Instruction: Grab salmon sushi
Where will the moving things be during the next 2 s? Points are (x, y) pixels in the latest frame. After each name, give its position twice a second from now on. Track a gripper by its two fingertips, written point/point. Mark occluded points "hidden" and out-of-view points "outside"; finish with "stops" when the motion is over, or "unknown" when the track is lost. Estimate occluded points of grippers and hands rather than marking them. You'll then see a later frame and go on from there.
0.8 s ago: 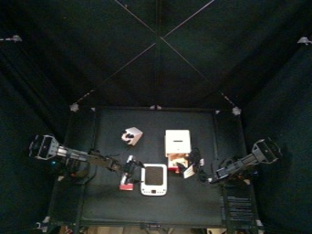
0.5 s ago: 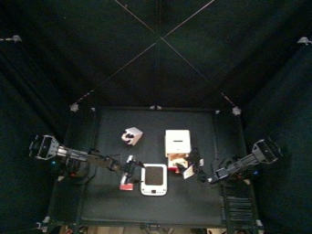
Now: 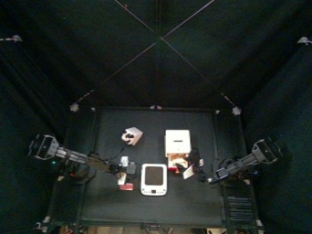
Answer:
left gripper: (138, 179)/(140, 166) (135, 185)/(136, 172) (133, 192)/(133, 179) (131, 192)/(131, 180) (131, 192)/(131, 181)

